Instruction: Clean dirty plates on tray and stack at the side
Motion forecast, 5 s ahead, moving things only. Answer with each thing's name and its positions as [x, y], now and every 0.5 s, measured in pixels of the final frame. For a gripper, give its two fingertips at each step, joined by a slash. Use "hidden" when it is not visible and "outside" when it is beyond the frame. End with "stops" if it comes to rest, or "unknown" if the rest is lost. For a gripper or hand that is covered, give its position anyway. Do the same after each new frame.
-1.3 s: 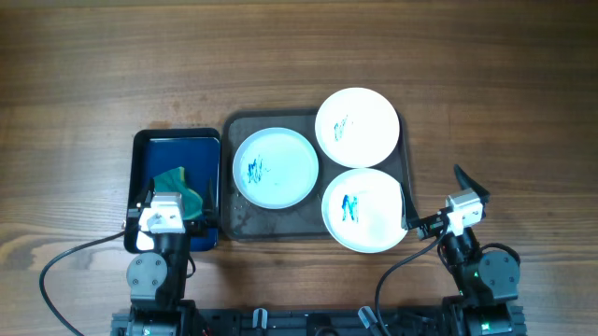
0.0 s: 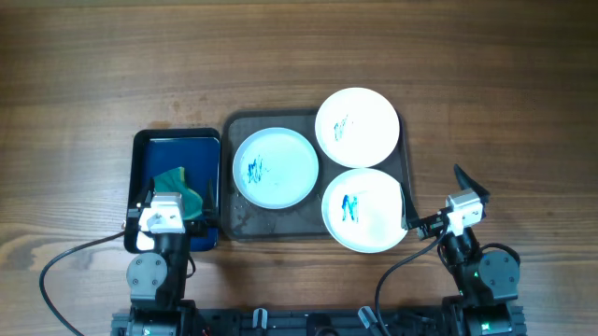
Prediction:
robot's left gripper: [154, 179]/[205, 178] [154, 179]/[205, 178] [154, 179]/[205, 178] [154, 179]/[205, 178] [154, 179]/[205, 178] [159, 179]/[209, 179] [163, 164]/[213, 161] [183, 163]/[229, 156] [193, 167]/[237, 160] [193, 163]/[237, 156] [193, 162]/[237, 156]
robot's right gripper: [402, 183]/[451, 166] [402, 183]/[451, 166] [402, 183]/[451, 166] [402, 183]/[451, 166] [402, 183]/[451, 166] [402, 183]/[451, 166] [402, 183]/[451, 167] [402, 183]/[451, 167] [402, 183]/[451, 167] [402, 183]/[451, 167] [385, 188]/[427, 166]

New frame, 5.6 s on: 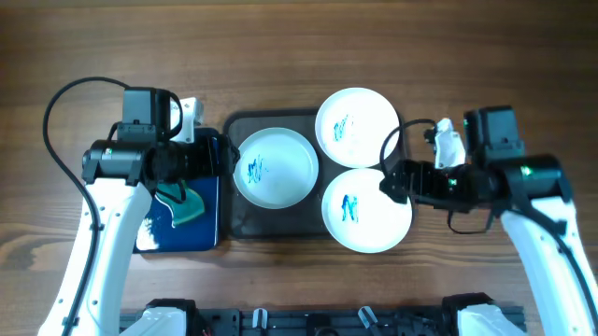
green sponge: [180, 199] [180, 199] [180, 199] [180, 199] [181, 199] [183, 200] [184, 197] [186, 187] [185, 162] [174, 154] [187, 153]
robot's left gripper: [192, 161]/[236, 155] [191, 167]/[234, 160] [176, 198]/[206, 185] [165, 194]/[189, 177] [156, 196]/[176, 183] [179, 208]/[191, 201] [187, 198]/[188, 198] [188, 195]/[189, 195] [180, 172]/[180, 172] [174, 172]/[174, 172] [186, 170]/[186, 170]
robot's right gripper: [382, 187]/[423, 195] [378, 190]/[418, 203] stops

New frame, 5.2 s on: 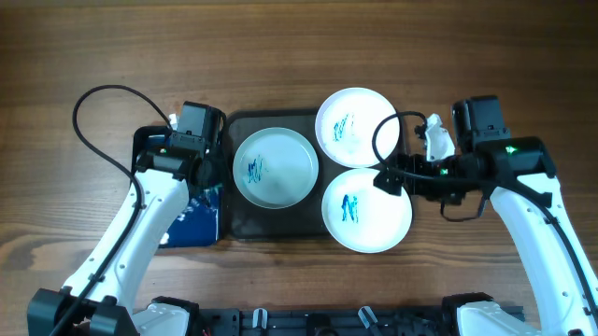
green sponge: [198, 154] [222, 143] [226, 143] [230, 143] [232, 142] [242, 144] [274, 155] [284, 165] stops
pale blue plate: [276, 168] [276, 168] [276, 168] [276, 168] [274, 166] [272, 165] [277, 174] [283, 186] [281, 191] [287, 192] [287, 192]
robot's left gripper: [205, 170]/[205, 170] [219, 150]/[219, 150] [225, 150]/[225, 150] [225, 151]/[225, 150] [229, 149]/[229, 149] [236, 152]/[237, 152] [279, 165]/[279, 165] [279, 170]/[279, 170] stops
robot's right gripper: [375, 182]/[414, 189] [324, 174]/[349, 174] [295, 173]/[321, 178] [313, 168]/[328, 173] [310, 166]/[316, 168] [312, 168]/[313, 168] [318, 183]/[318, 183] [327, 178]/[328, 178] [307, 190]/[309, 190] [311, 177]/[323, 177] [320, 169]/[331, 169]

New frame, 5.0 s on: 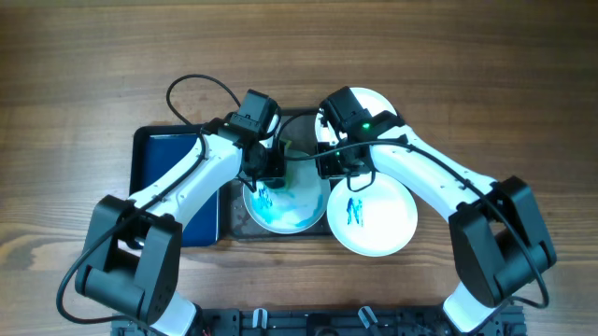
green sponge: [279, 167] [278, 169] [276, 171] [274, 171] [274, 172] [283, 173] [292, 174] [282, 176] [260, 177] [269, 170] [302, 167]
pale blue plate: [287, 192] [284, 185] [281, 178] [279, 177] [278, 176] [279, 177] [280, 177] [279, 177] [278, 175] [283, 172] [285, 171]
robot's left gripper: [276, 171]/[276, 171] [275, 173]/[275, 173] [274, 176]/[274, 176] [296, 183]/[296, 183] [257, 175]/[257, 175] [241, 181]/[241, 181] [303, 184]/[303, 184] [276, 182]/[276, 182] [237, 188]/[237, 188] [256, 175]/[257, 175] [305, 174]/[306, 174]
robot's right gripper: [320, 169]/[331, 169] [319, 172]/[329, 172] [321, 174]/[322, 174] [321, 174]/[321, 174] [319, 176]/[319, 176] [315, 181]/[315, 181] [322, 179]/[323, 179] [319, 180]/[319, 180] [314, 182]/[315, 182] [323, 179]/[323, 179] [325, 178]/[325, 178]

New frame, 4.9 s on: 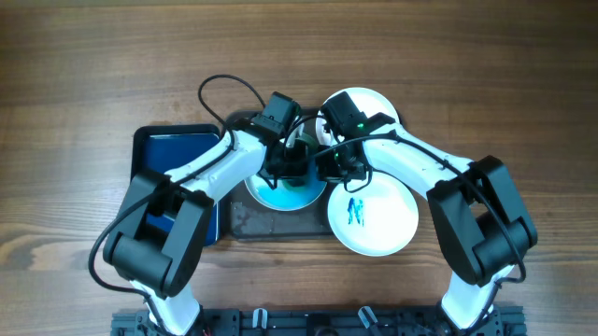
green sponge: [300, 165] [290, 173] [248, 177] [201, 181] [181, 181] [135, 155] [110, 148] [90, 153] [85, 154] stops
pale blue plate: [285, 171] [285, 173] [285, 175] [288, 175] [299, 164] [279, 169] [241, 158] [201, 166] [170, 164] [169, 149] [171, 126]
robot's left gripper: [299, 172]/[299, 172] [304, 177]/[304, 177] [248, 177]/[248, 177] [188, 179]/[188, 179] [175, 179]/[175, 179] [140, 158]/[140, 158] [103, 153]/[103, 153] [86, 158]/[86, 158] [80, 161]/[81, 161] stops
robot's right gripper: [325, 178]/[325, 178] [325, 178]/[325, 178] [324, 178]/[325, 178] [325, 170]/[325, 170] [345, 157]/[345, 157] [321, 158]/[321, 158] [284, 140]/[285, 140] [240, 145]/[241, 145] [203, 136]/[204, 136] [190, 119]/[190, 119] [179, 97]/[180, 96]

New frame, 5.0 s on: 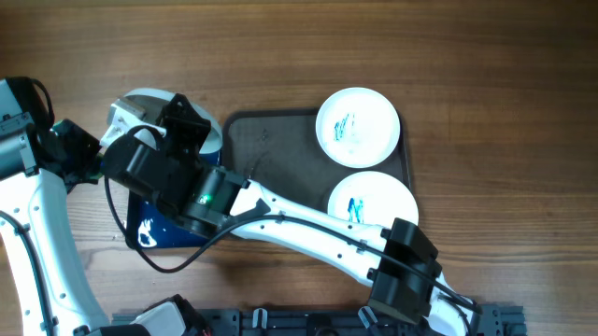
green sponge: [83, 154] [83, 154] [84, 154] [133, 141] [167, 132] [179, 131] [187, 131] [187, 131] [187, 131] [191, 131] [200, 133]
pale blue plate: [171, 126] [174, 119] [181, 152] [352, 87] [460, 63] [473, 103] [479, 125] stops
white plate with thin scribble: [357, 128] [357, 128] [357, 128] [357, 128] [357, 128] [357, 128] [357, 128] [357, 128] [357, 128] [339, 136] [297, 155]
robot's left gripper: [80, 160]/[80, 160] [80, 160]/[80, 160] [80, 161]/[81, 161] [91, 156]/[92, 156] [184, 133]/[184, 133] [184, 134]/[184, 134] [184, 133]/[184, 133] [184, 133]/[184, 133] [184, 133]/[184, 133] [184, 133]/[184, 133] [197, 135]/[197, 135]
robot's right gripper: [179, 97]/[180, 96] [180, 91]/[180, 91] [198, 120]/[198, 120] [329, 72]/[329, 72] [560, 111]/[560, 112] [508, 152]/[508, 152] [490, 118]/[514, 142] [428, 92]/[455, 105] [377, 120]/[402, 128] [380, 134]/[382, 134] [336, 153]/[336, 153]

